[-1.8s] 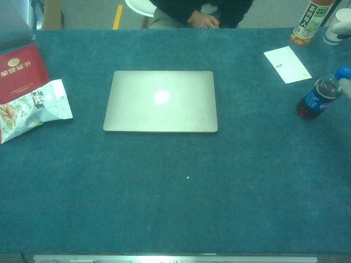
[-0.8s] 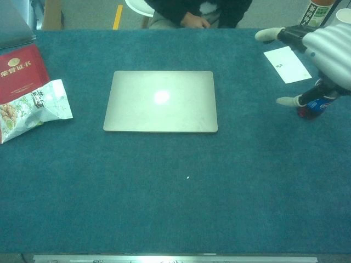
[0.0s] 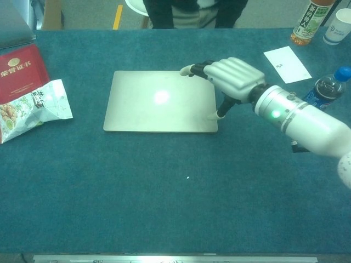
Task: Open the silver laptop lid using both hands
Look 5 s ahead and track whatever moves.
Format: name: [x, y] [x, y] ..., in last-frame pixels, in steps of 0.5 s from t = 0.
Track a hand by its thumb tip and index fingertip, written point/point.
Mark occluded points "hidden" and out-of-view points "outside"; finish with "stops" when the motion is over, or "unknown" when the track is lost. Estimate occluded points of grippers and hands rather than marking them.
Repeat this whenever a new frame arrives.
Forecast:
silver laptop: [162, 101] [162, 101] [162, 101] [162, 101] [162, 100] [161, 99] [161, 95] [161, 92] [161, 89] stops
right robot hand: [207, 117]/[181, 73] [189, 128]/[162, 87] [173, 137]/[146, 98] [167, 139]/[141, 102] [161, 135]/[137, 99] [158, 129]/[136, 99] [156, 120]/[136, 96] [156, 107]/[136, 85] [158, 94]/[137, 71] [157, 85]/[137, 62] [159, 77]/[137, 54]

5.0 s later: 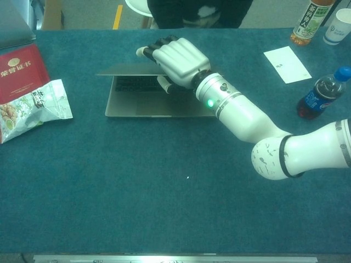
silver laptop: [162, 89] [162, 88] [162, 89] [162, 89] [162, 89] [162, 89] [162, 89] [162, 89] [162, 88] [162, 84] [162, 80]
left robot hand: outside [0, 122]/[13, 99] [27, 130]/[48, 108] [49, 136]/[76, 111] [64, 139]/[95, 109] [82, 140]/[111, 112] [93, 142]/[123, 116] [97, 143]/[127, 118] [96, 145]/[124, 121] stops
right robot hand: [159, 77]/[137, 54] [160, 72]/[139, 49] [160, 71]/[139, 47] [160, 70]/[139, 47] [160, 70]/[139, 47] [159, 71]/[138, 47] [159, 71]/[137, 47] [158, 70]/[137, 46] [161, 64]/[140, 39] [165, 55]/[145, 30] [170, 46]/[151, 20]
human hand on the left: outside outside outside [186, 8]/[183, 17] [202, 15]/[203, 27] [222, 17]/[228, 26] [218, 14]/[224, 23] [175, 24]/[172, 31] [171, 21]/[167, 27] outside outside
human hand on the right: outside outside outside [218, 25]/[222, 29] [220, 25]/[224, 29] outside [224, 23]/[230, 26] [237, 24]/[252, 27] [241, 19]/[243, 26] [238, 23]/[246, 27] [235, 26]/[247, 29]

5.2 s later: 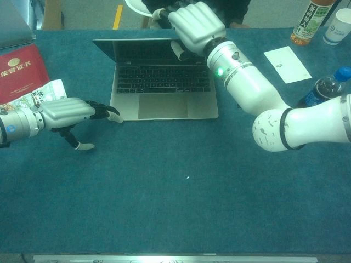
silver laptop: [162, 78] [162, 71] [162, 65] [162, 61] [162, 57] [163, 55] [163, 54] [160, 53] stops
left robot hand: [94, 146]/[122, 121] [94, 146]/[122, 122] [94, 147]/[122, 122] [93, 147]/[121, 122] [93, 148]/[120, 123] [92, 148]/[120, 123] [92, 148]/[119, 123] [90, 147]/[117, 122] [81, 137]/[108, 109] [57, 121]/[81, 87] [27, 102]/[44, 64]
right robot hand: [172, 42]/[154, 16] [180, 28]/[163, 2] [190, 16]/[173, 0] [200, 4]/[184, 0] [209, 0]/[194, 0] [212, 0]/[199, 0] [216, 0]/[203, 0] [215, 0]/[203, 0] [203, 0]/[194, 0] [234, 6]/[228, 0] [298, 15]/[299, 0]
human hand on the right: [233, 26]/[243, 29] [237, 25]/[247, 29] outside outside [231, 25]/[236, 28] [230, 19]/[237, 23] [230, 21]/[237, 24] [229, 25]/[236, 28] [231, 25]/[241, 28] [233, 23]/[246, 27] [234, 24]/[244, 28]

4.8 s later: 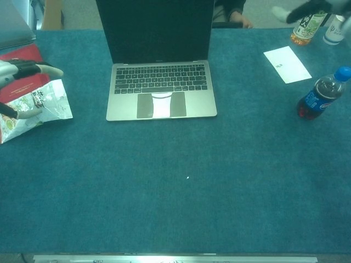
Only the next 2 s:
left robot hand: [41, 111]/[63, 75] [5, 89]/[16, 48] outside outside outside
right robot hand: [273, 10]/[269, 0] [335, 22]/[346, 0] outside outside outside

